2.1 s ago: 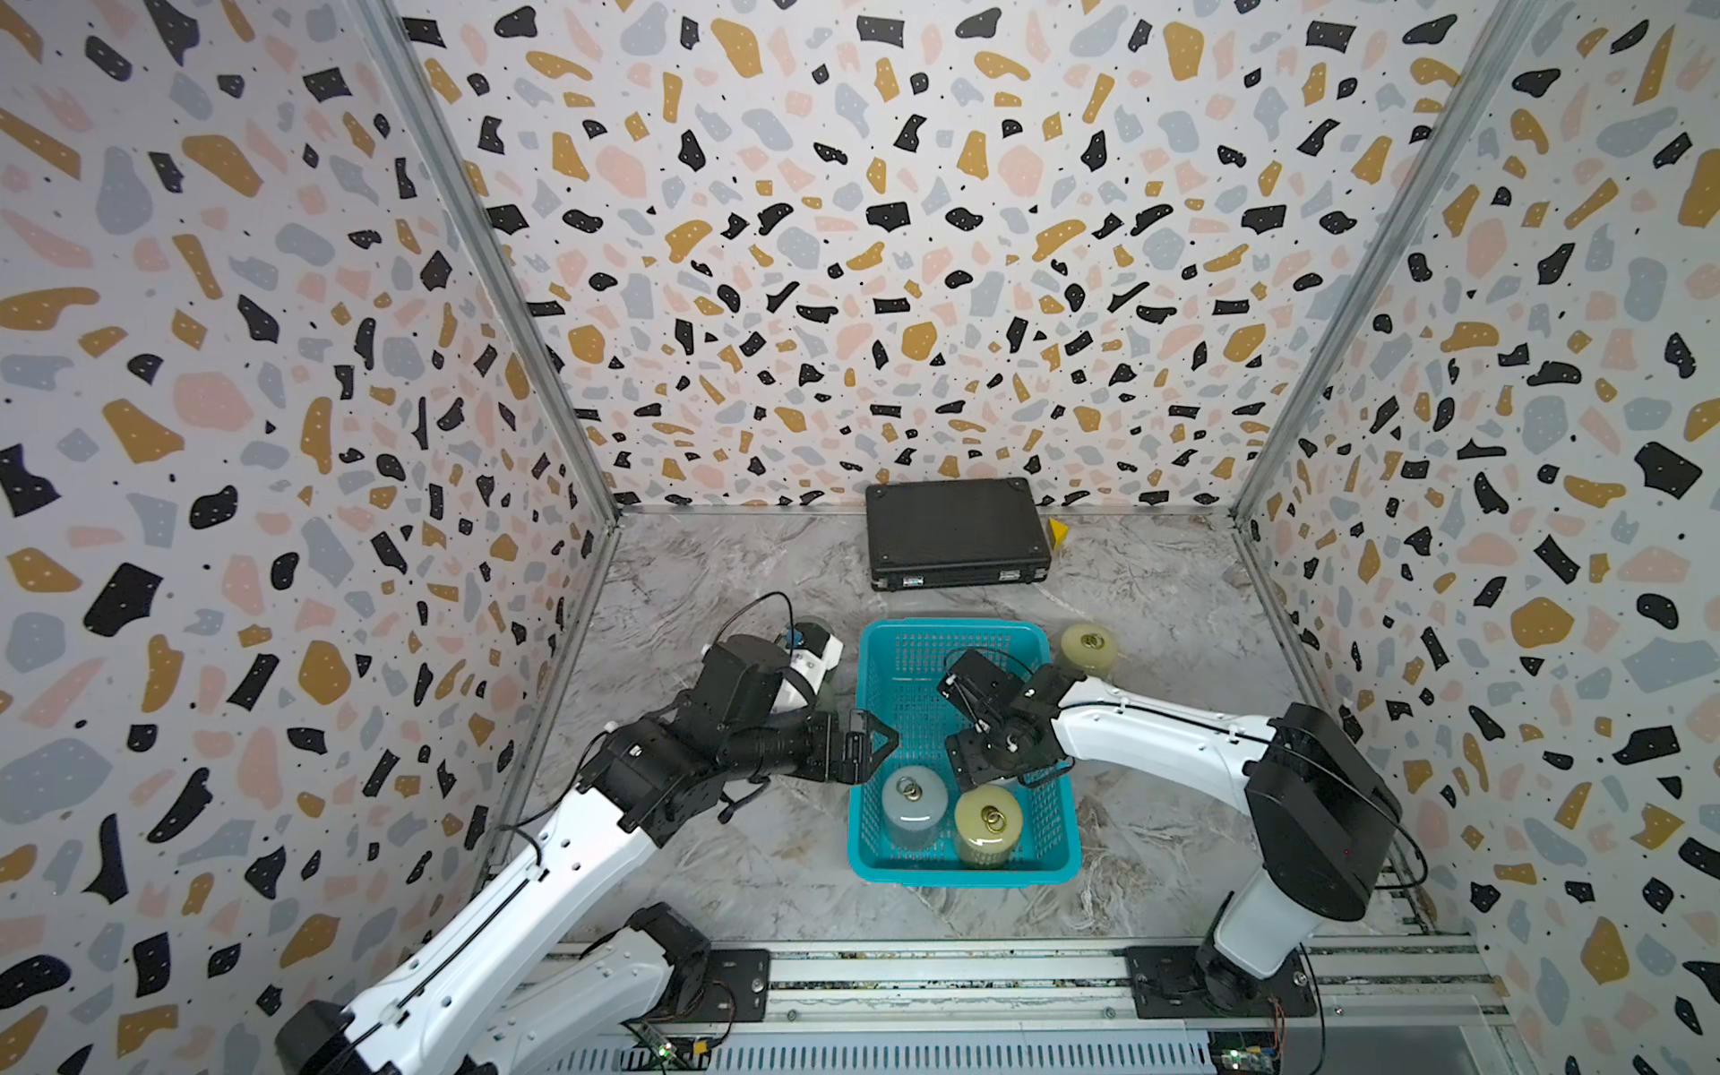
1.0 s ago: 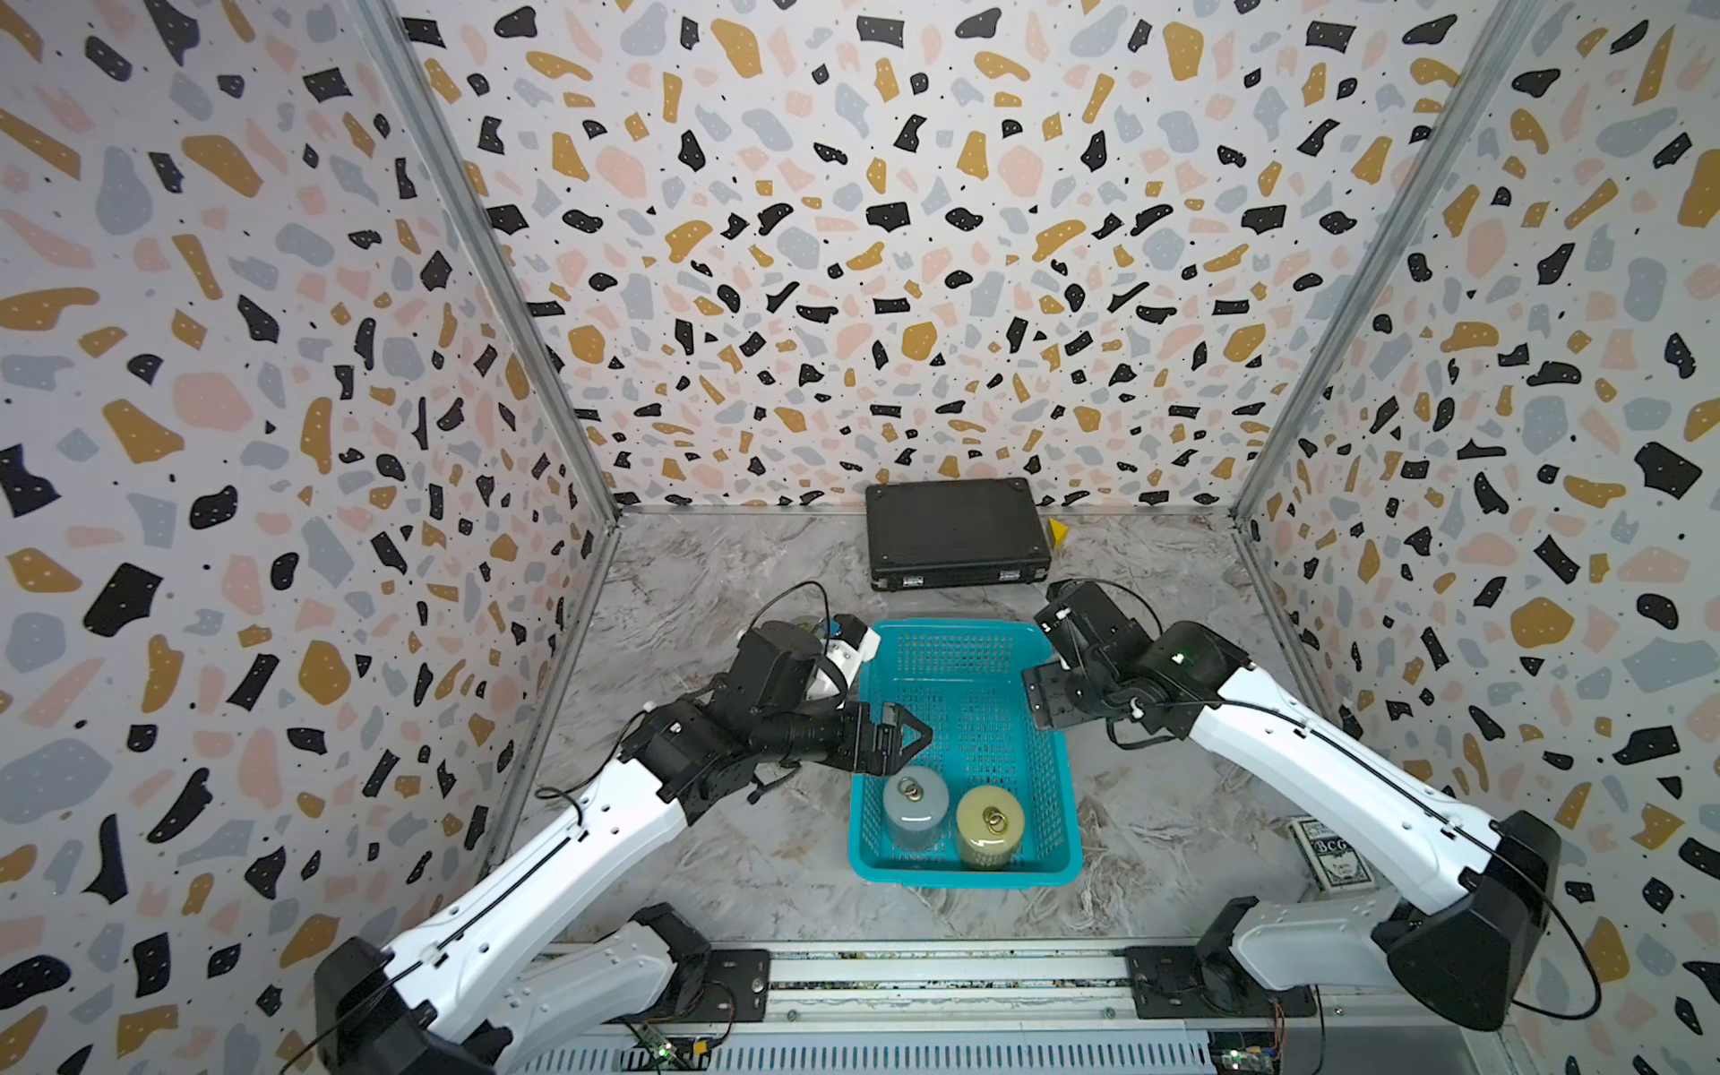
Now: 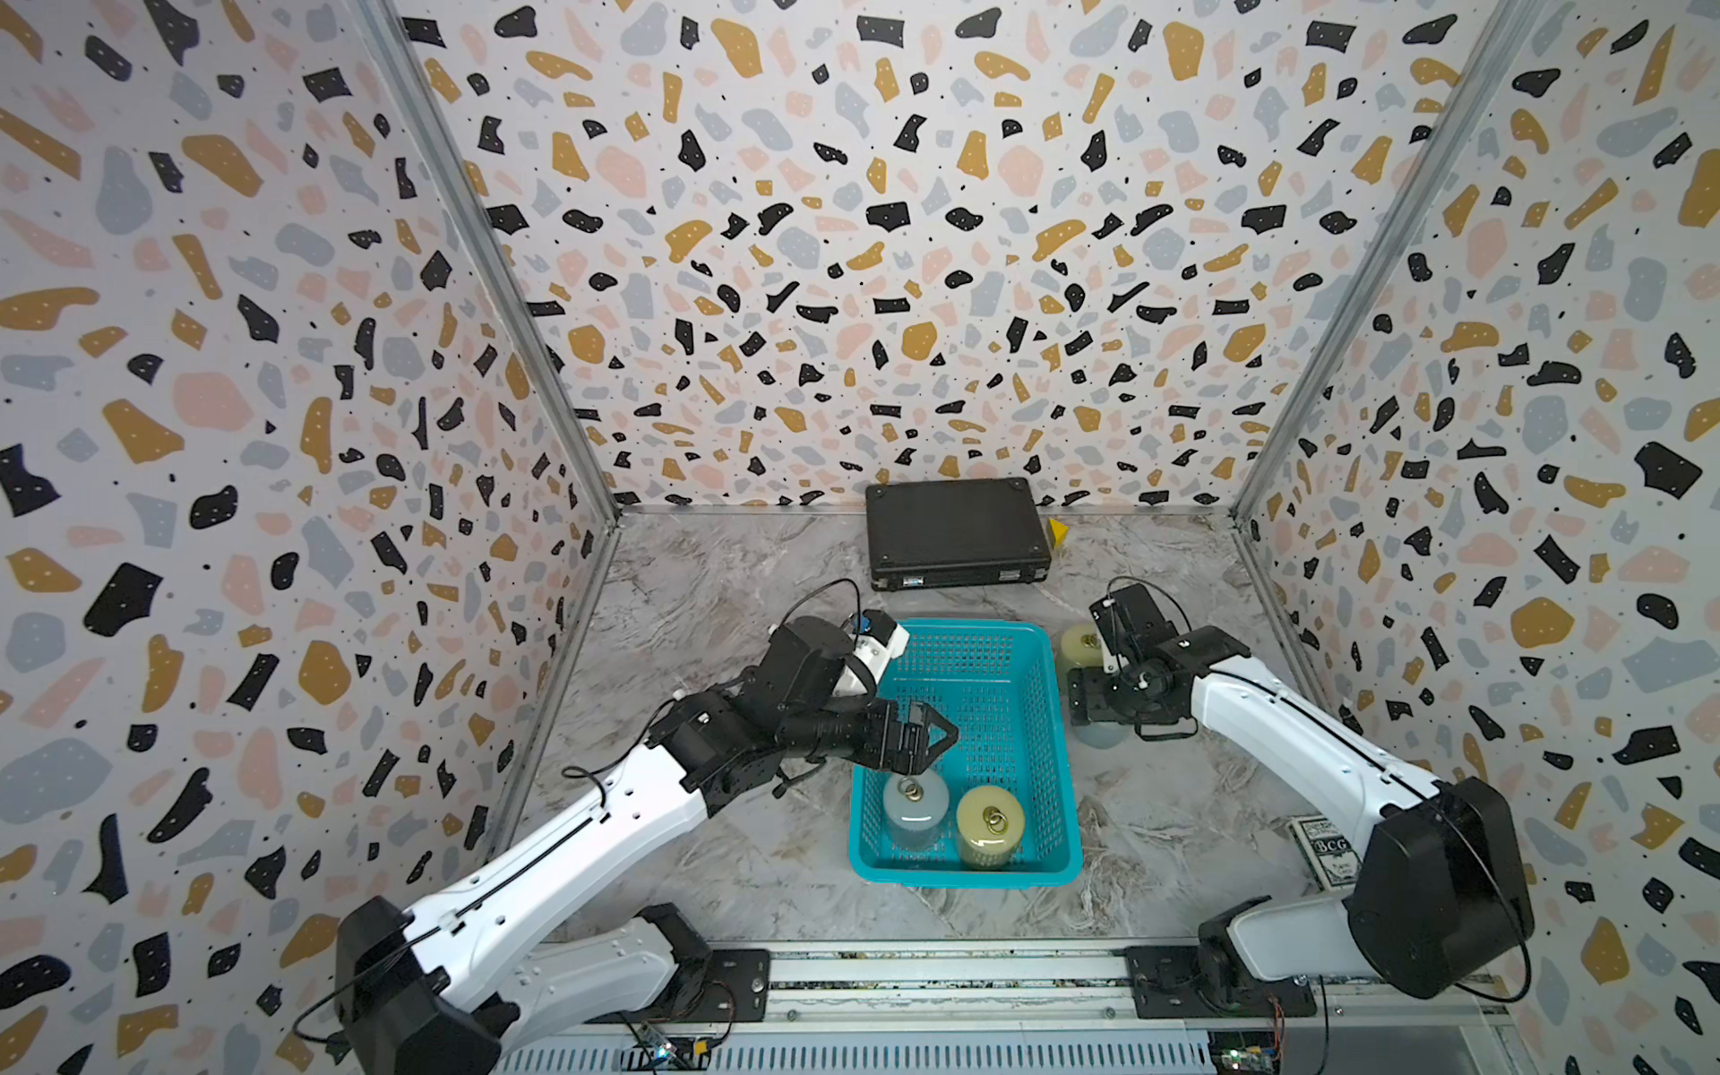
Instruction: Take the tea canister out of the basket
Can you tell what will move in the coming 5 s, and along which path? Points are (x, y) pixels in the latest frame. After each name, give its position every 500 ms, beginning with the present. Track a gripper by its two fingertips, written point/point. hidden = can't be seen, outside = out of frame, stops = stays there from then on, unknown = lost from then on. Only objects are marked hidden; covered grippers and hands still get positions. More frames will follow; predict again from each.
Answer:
robot's left gripper: (896, 721)/(956, 736) (894, 719)/(955, 733) (895, 718)/(956, 734) (894, 719)/(955, 734) (886, 719)/(949, 734) (874, 736)/(940, 757) (882, 776)/(947, 809) (884, 786)/(947, 821) (888, 786)/(946, 822) (872, 803)/(928, 842) (873, 807)/(926, 842)
robot's right gripper: (1074, 705)/(1133, 705) (1067, 704)/(1124, 707) (1070, 713)/(1126, 716) (1068, 713)/(1127, 716) (1071, 697)/(1139, 701) (1071, 688)/(1138, 690) (1034, 760)/(1088, 738) (1029, 794)/(1078, 766) stops

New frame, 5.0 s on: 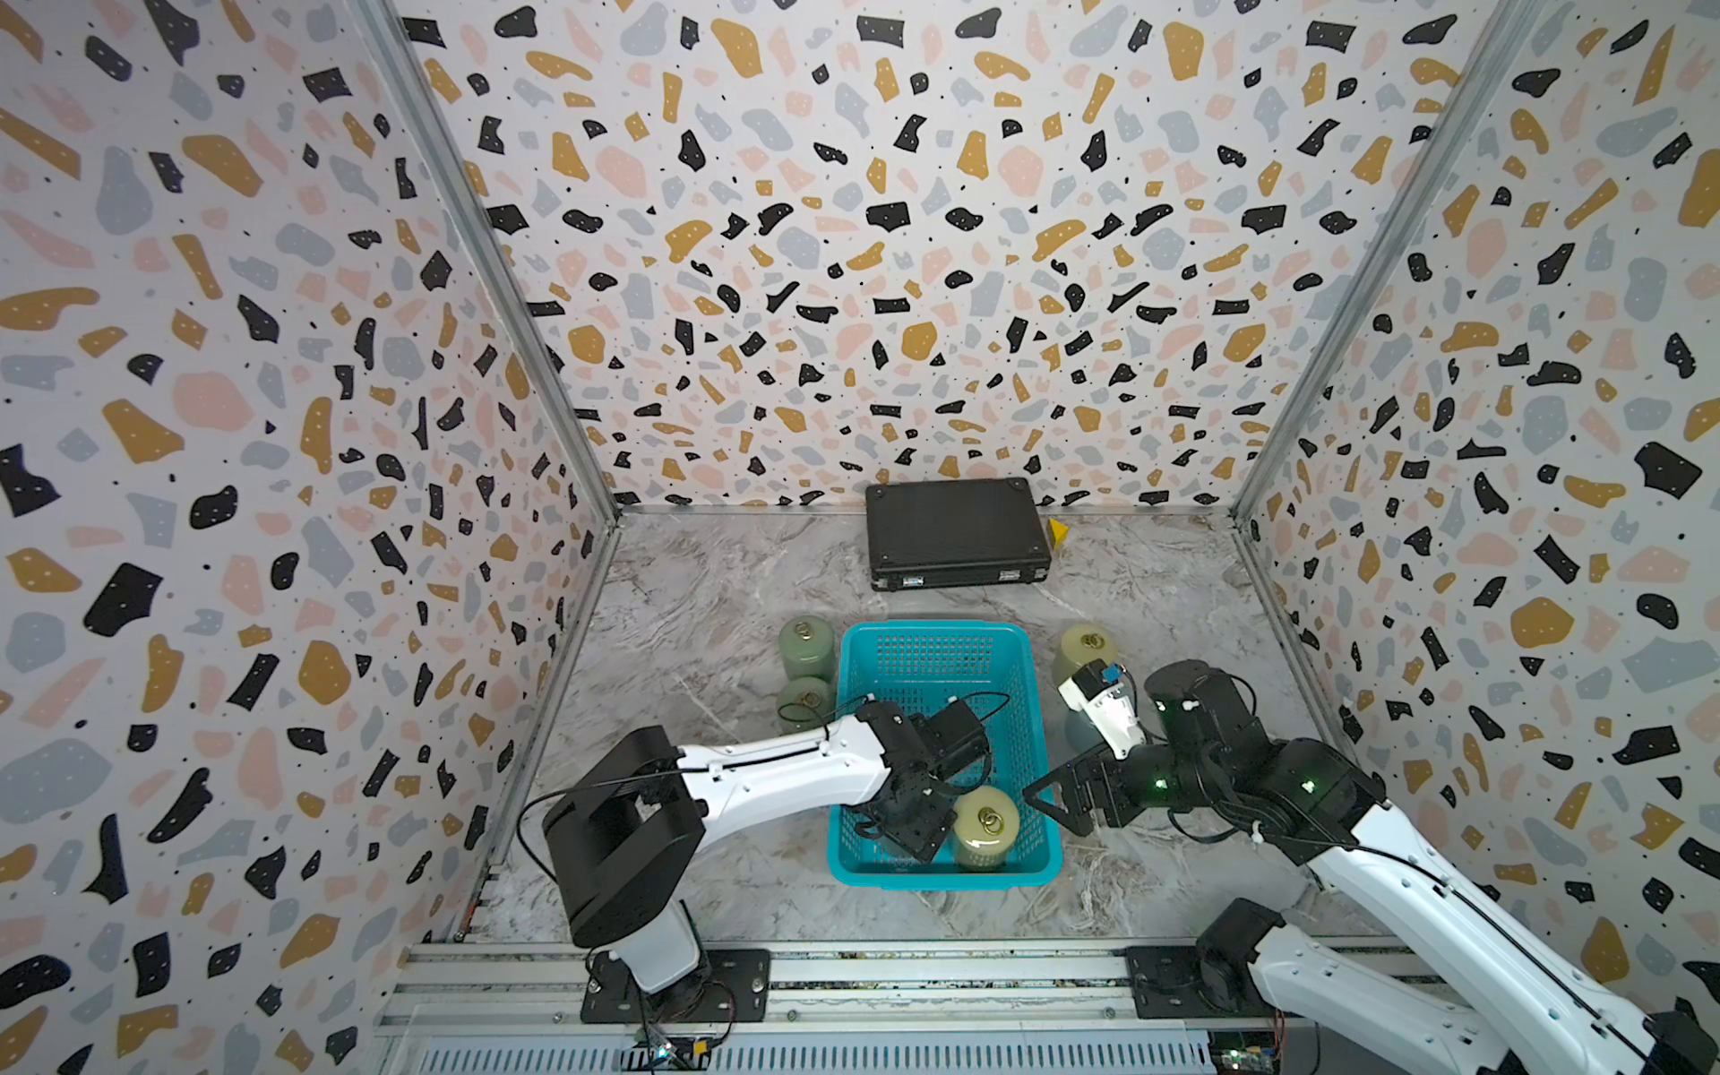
robot's left gripper: (873, 807)/(926, 842) (875, 760)/(934, 789) (791, 743)/(857, 757) (734, 799)/(801, 801) (764, 802)/(828, 802) (775, 798)/(837, 797) (777, 800)/(838, 800) (777, 799)/(838, 800) (776, 799)/(841, 800) (762, 786)/(837, 788) (794, 751)/(868, 753)
robot's right gripper: (1024, 797)/(1071, 768) (1015, 793)/(1060, 764) (972, 793)/(1014, 758) (937, 798)/(977, 757) (938, 795)/(980, 754) (938, 794)/(980, 753) (938, 794)/(980, 753) (935, 787)/(978, 745) (935, 785)/(978, 744) (939, 781)/(986, 740) (979, 794)/(1037, 759)

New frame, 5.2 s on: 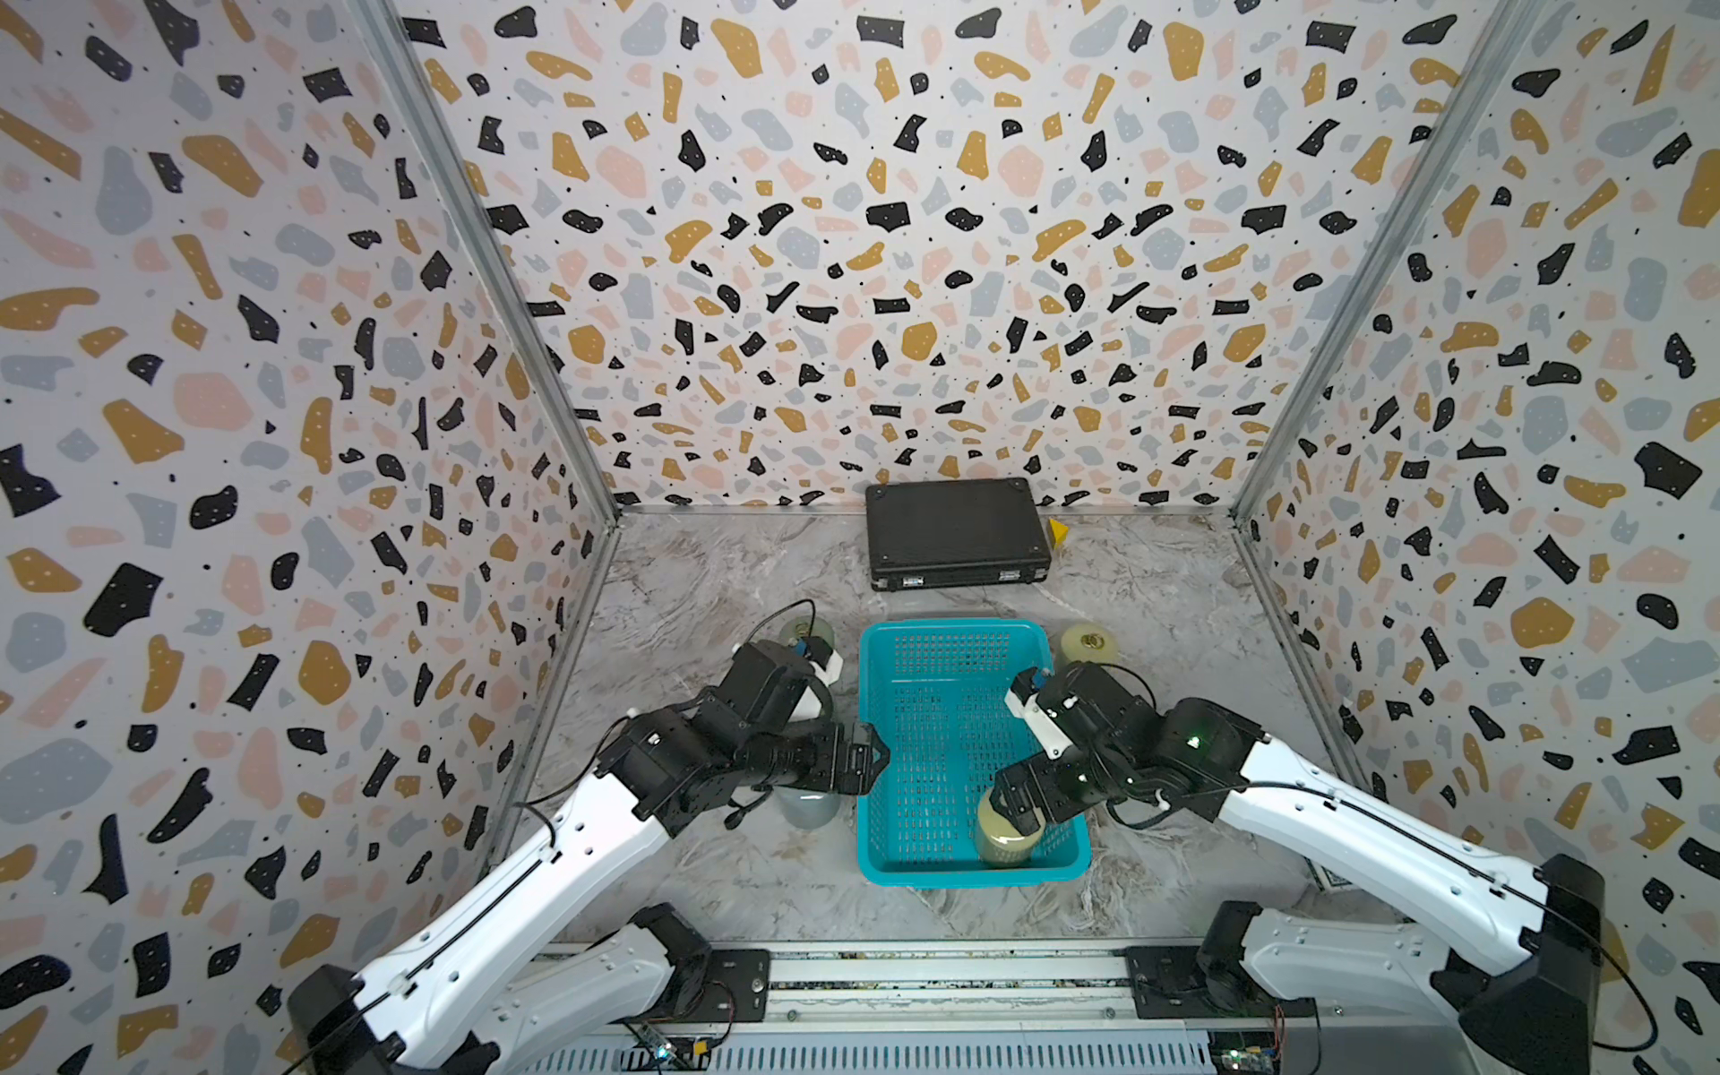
yellow tea canister: (1008, 825) (1008, 825) (1005, 823) (1009, 824) (1009, 818) (1005, 807) hidden hidden (1134, 769) (1122, 771) (1113, 779)
robot's left gripper: (819, 751)/(889, 757) (848, 764)/(912, 781) (841, 764)/(905, 783) (836, 765)/(901, 783) (834, 765)/(900, 784) (833, 766)/(899, 784) (845, 761)/(908, 780) (870, 759)/(932, 782) stops
robot's right gripper: (992, 805)/(1054, 774) (985, 833)/(1052, 806) (968, 843)/(1034, 816) (979, 847)/(1037, 821) (983, 852)/(1041, 823) (977, 831)/(1033, 803) (999, 770)/(1059, 745) (1078, 740)/(1144, 724) (1106, 783)/(1171, 772) (1085, 788)/(1146, 780) (1083, 799)/(1142, 792)

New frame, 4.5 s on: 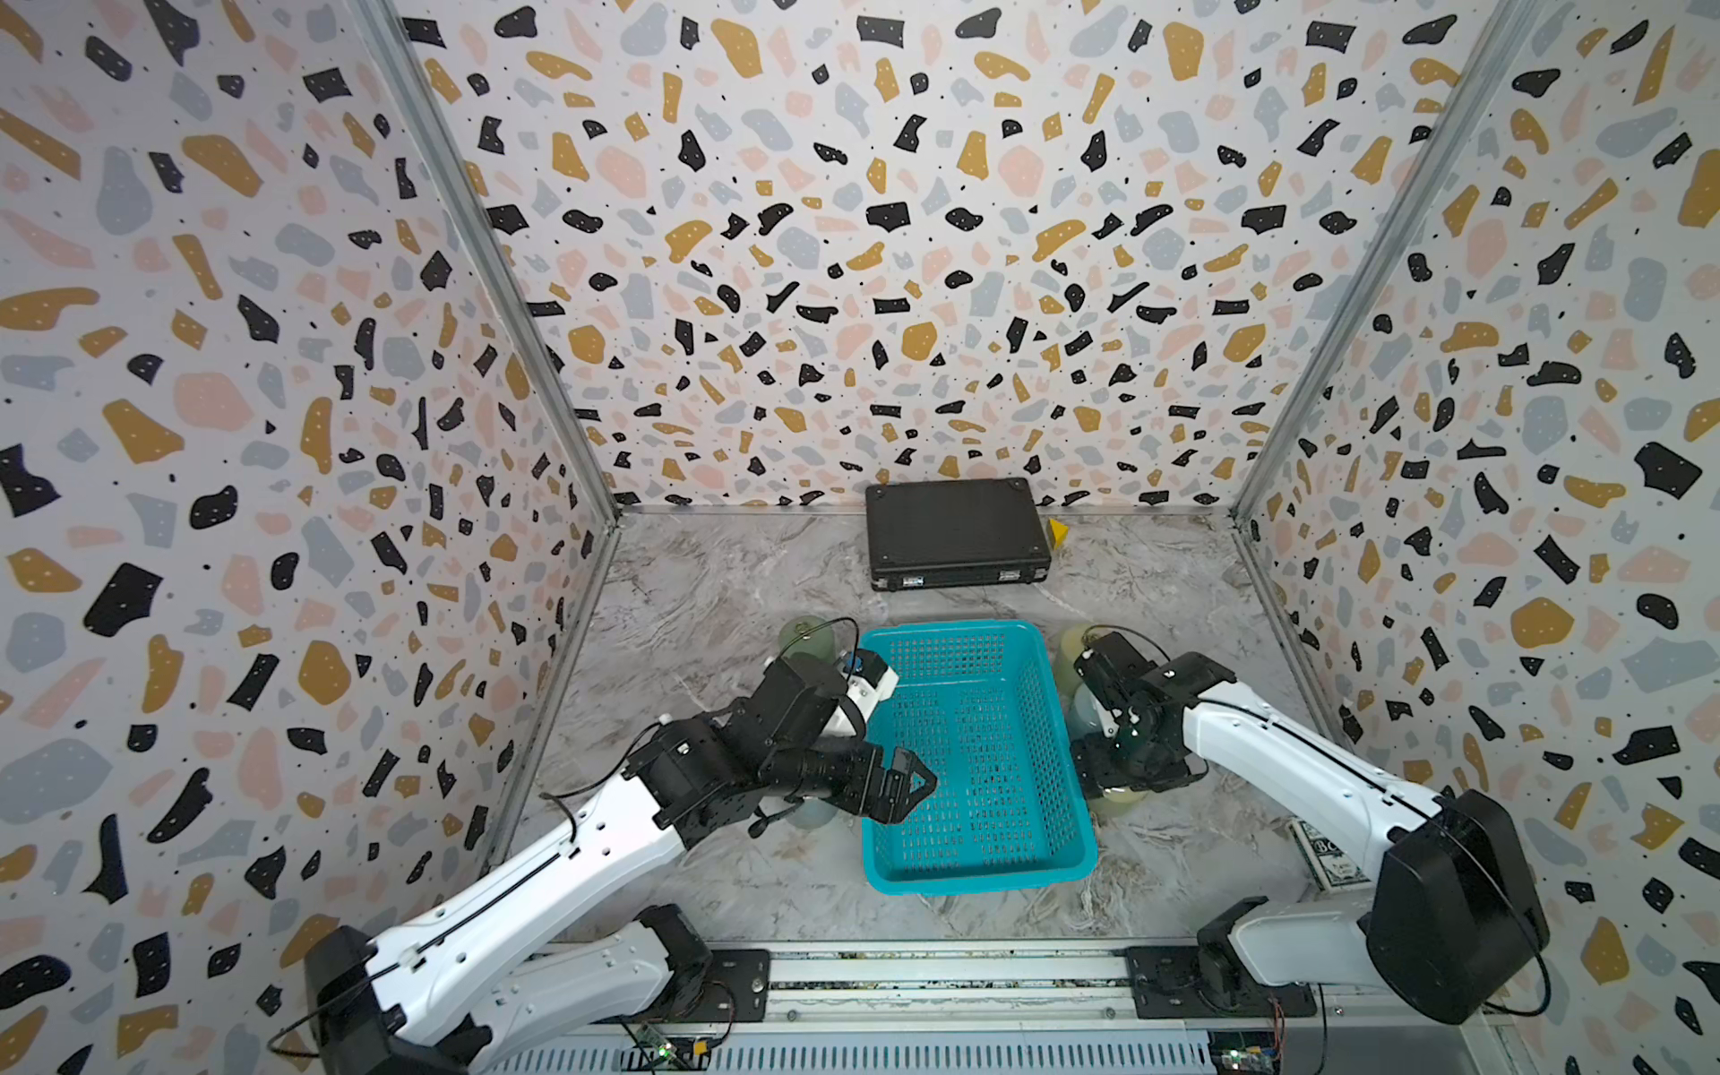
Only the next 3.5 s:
robot's left gripper: (872, 761)/(934, 784) (871, 761)/(934, 784) (869, 760)/(932, 783) (861, 756)/(926, 778) (778, 693)/(857, 705) (649, 689)/(725, 676) (623, 705)/(692, 683) (668, 678)/(735, 668)
robot's right gripper: (1085, 788)/(1146, 780) (1082, 799)/(1142, 792) (1079, 798)/(1144, 790) (1088, 766)/(1163, 759) (1135, 678)/(1220, 677) (1177, 667)/(1256, 674) (1161, 672)/(1232, 678) (1143, 674)/(1212, 679)

